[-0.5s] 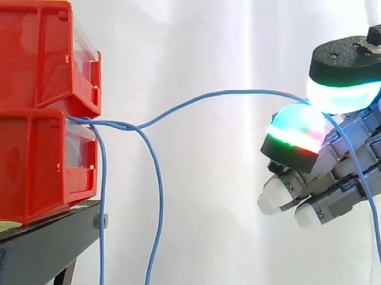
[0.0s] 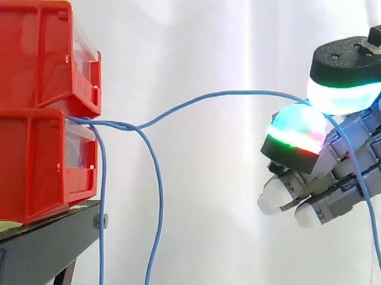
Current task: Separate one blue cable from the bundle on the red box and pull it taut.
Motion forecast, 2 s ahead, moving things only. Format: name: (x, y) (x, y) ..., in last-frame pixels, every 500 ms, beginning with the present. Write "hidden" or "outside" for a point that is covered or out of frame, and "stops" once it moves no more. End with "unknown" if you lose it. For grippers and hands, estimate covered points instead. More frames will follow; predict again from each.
robot's hand: (305, 138) (308, 136) (310, 136) (312, 136) (327, 134)

